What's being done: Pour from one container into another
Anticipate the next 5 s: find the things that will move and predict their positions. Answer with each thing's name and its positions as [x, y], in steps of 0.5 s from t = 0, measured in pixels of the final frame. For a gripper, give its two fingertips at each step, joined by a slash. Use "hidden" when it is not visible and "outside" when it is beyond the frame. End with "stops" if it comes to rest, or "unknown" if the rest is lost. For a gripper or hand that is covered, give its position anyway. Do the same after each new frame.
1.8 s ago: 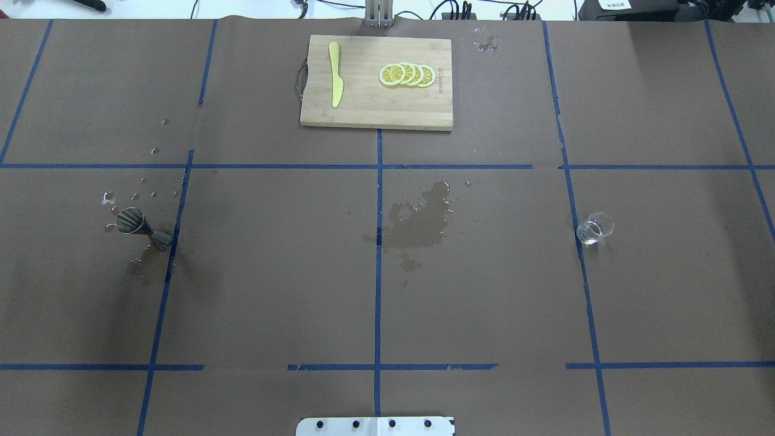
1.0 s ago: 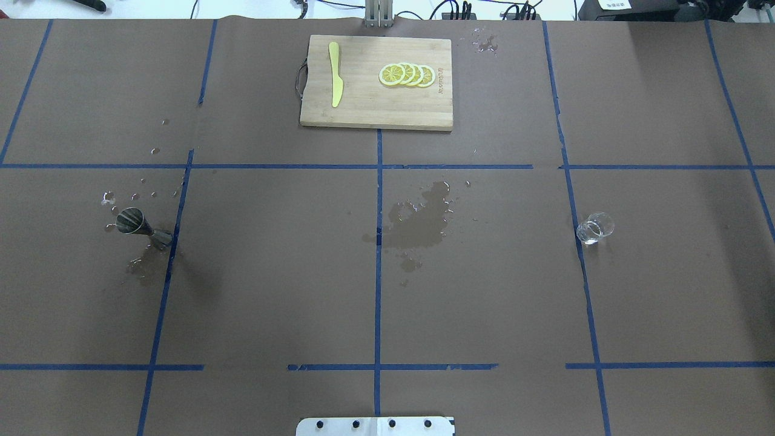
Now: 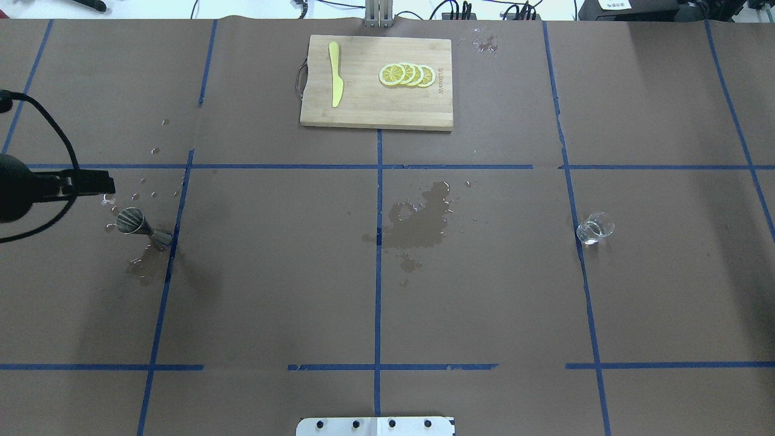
robot's left gripper: [47, 192]/[107, 185] [91, 255]/[148, 241] [117, 280]/[169, 264] [125, 267]/[174, 253] [129, 263]/[178, 251] [123, 254]/[170, 242] [119, 246]/[165, 235] [131, 232]/[174, 221] [129, 220]/[166, 210] [136, 217]/[164, 209] [143, 217]/[164, 211]
robot's right gripper: outside outside outside outside outside [734, 172]/outside [683, 198]/[740, 207] [675, 198]/[731, 206] [666, 205]/[721, 213] [663, 207]/[718, 216] [661, 210]/[716, 218]

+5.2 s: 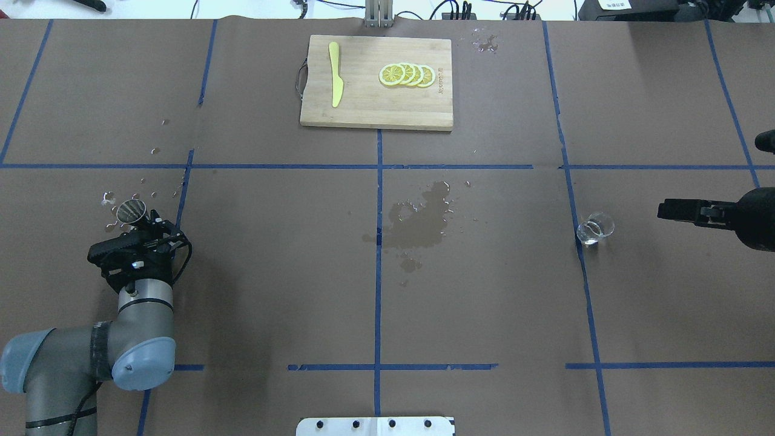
metal jigger: [144, 220] [142, 202] [144, 184] [161, 173] [176, 178] [184, 182] [186, 186] stops
robot's left gripper: [145, 213]/[156, 210] [148, 195]/[159, 192] [152, 180]/[164, 177] [175, 169]/[186, 168] [190, 172]/[201, 172] [198, 176]/[209, 177] [198, 179]/[209, 180] stops
robot's right gripper: [660, 211]/[715, 219] [655, 214]/[710, 221] [632, 231]/[684, 233] [614, 243]/[661, 243] [600, 239]/[646, 238] [586, 232]/[630, 231] [571, 232]/[613, 229] [570, 234]/[612, 229] [559, 230]/[600, 224] [563, 228]/[603, 222] [565, 225]/[603, 220]

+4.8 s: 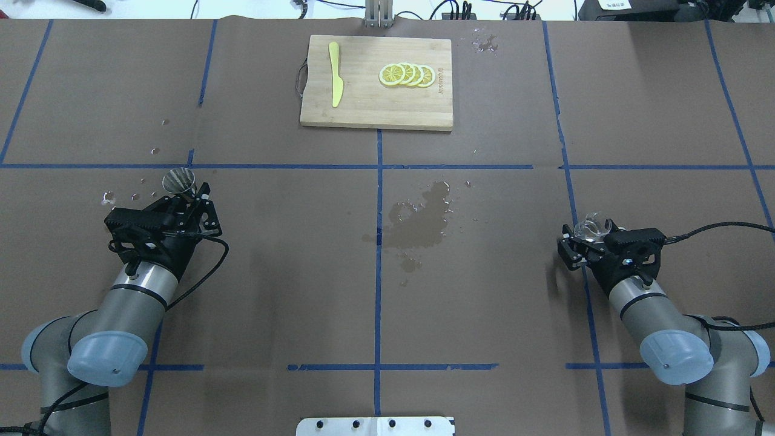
metal jigger: [186, 190] [188, 190] [215, 192] [245, 194] [277, 197] [319, 205] [355, 211] [380, 212] [391, 206] [402, 201] [406, 198]
small clear glass cup: [590, 229] [593, 229] [588, 214] [583, 197] [576, 180] [532, 166] [498, 151] [480, 132] [465, 134] [450, 138] [444, 143]
robot's left gripper: [196, 183]/[207, 184] [197, 183]/[208, 184] [205, 181]/[215, 182] [228, 178]/[239, 179] [288, 194]/[298, 197] [332, 210]/[341, 215] [366, 212]/[375, 217] [387, 214]/[396, 220] [398, 206]/[406, 212] [407, 200]/[416, 206] [409, 199]/[418, 205]
robot's right gripper: [564, 226]/[604, 221] [568, 223]/[602, 219] [574, 215]/[597, 212] [572, 195]/[595, 190] [551, 178]/[574, 169] [507, 165]/[529, 154] [474, 151]/[498, 136] [460, 137]/[483, 119] [462, 133]/[485, 112] [446, 146]/[467, 122] [434, 154]/[451, 129]

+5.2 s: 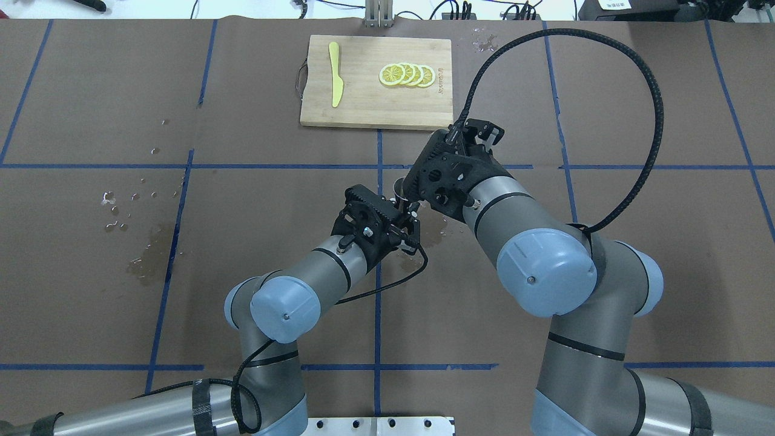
metal jigger: [407, 197] [408, 196] [408, 196] [408, 196] [408, 196] [408, 196] [408, 196] [407, 195] [402, 188] [398, 181] [373, 169]
small clear glass cup: [443, 145] [438, 152] [432, 153] [426, 152] [425, 148] [423, 146] [416, 147] [415, 142] [439, 125] [462, 107] [485, 104]
robot's left gripper: [410, 199]/[419, 205] [413, 198]/[422, 204] [413, 198]/[422, 204] [413, 197]/[422, 204] [413, 197]/[422, 204] [413, 198]/[422, 204] [412, 198]/[421, 204] [412, 198]/[420, 204] [412, 197]/[420, 203] [407, 185]/[416, 191] [392, 168]/[401, 173]
robot's right gripper: [434, 155]/[450, 129] [431, 161]/[445, 135] [428, 156]/[437, 129] [428, 154]/[434, 127] [431, 150]/[435, 122] [431, 145]/[435, 117] [418, 147]/[421, 119] [416, 141]/[422, 113] [421, 121]/[438, 94] [447, 100]/[475, 80] [473, 106]/[506, 96]

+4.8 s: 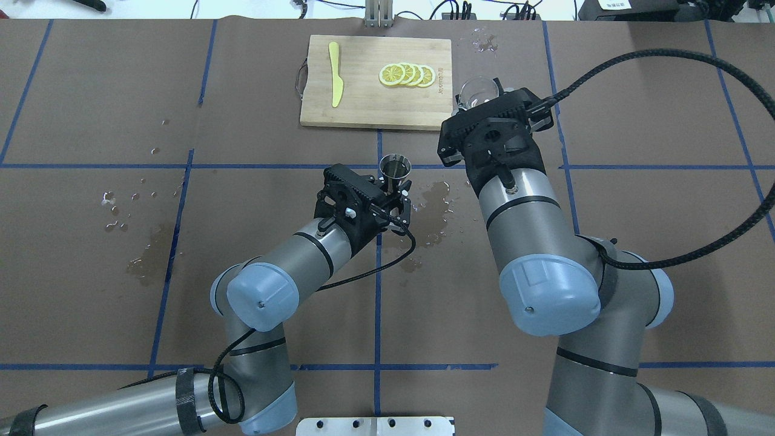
metal jigger: [395, 177] [339, 155] [282, 134] [193, 127] [99, 133] [89, 165] [104, 195] [122, 209] [130, 214] [135, 220] [138, 222]
small clear glass cup: [476, 97] [500, 116] [524, 135] [544, 151] [561, 162] [570, 166] [573, 166] [575, 164] [579, 161] stops
robot's left gripper: [400, 176]/[409, 182] [363, 146]/[372, 151] [297, 125]/[306, 130] [213, 129]/[223, 132] [107, 129]/[118, 129] [101, 154]/[111, 153] [120, 182]/[130, 182] [133, 193]/[143, 192] [141, 198]/[151, 198] [145, 204]/[155, 203] [147, 205]/[158, 205]
robot's right gripper: [461, 98]/[494, 85] [475, 129]/[506, 124] [508, 140]/[537, 139] [525, 154]/[552, 153] [538, 161]/[565, 160] [548, 166]/[575, 165] [548, 165]/[575, 164] [551, 163]/[579, 162] [556, 161]/[583, 160] stops

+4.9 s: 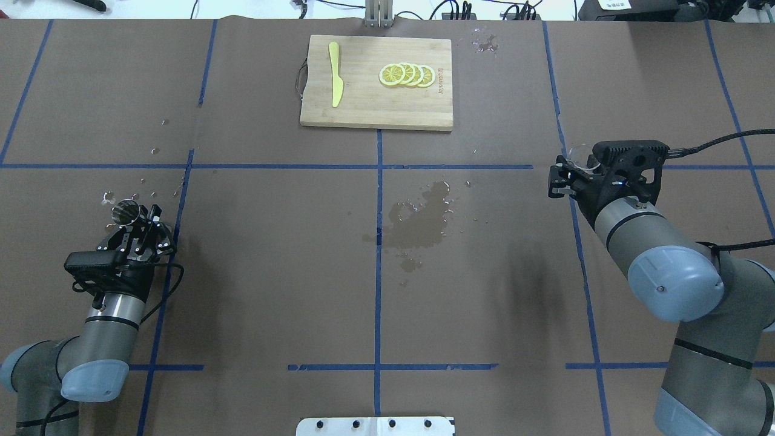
small clear glass cup: [581, 161] [587, 169] [588, 173] [585, 176] [582, 179] [581, 193] [579, 208] [578, 223] [585, 231] [589, 238] [590, 242]
robot's left gripper: [147, 205]/[158, 205] [146, 205]/[162, 205] [138, 210]/[173, 209] [132, 219]/[176, 219] [127, 238]/[170, 240] [139, 249]/[181, 252] [116, 260]/[159, 266] [113, 265]/[156, 273] stops
robot's right gripper: [559, 160]/[586, 159] [565, 167]/[593, 165] [567, 170]/[594, 169] [563, 172]/[591, 170] [562, 173]/[589, 172] [563, 178]/[590, 177] [559, 196]/[585, 197] [560, 210]/[584, 214] [571, 216]/[595, 220] [572, 223]/[596, 226] [570, 226]/[598, 231]

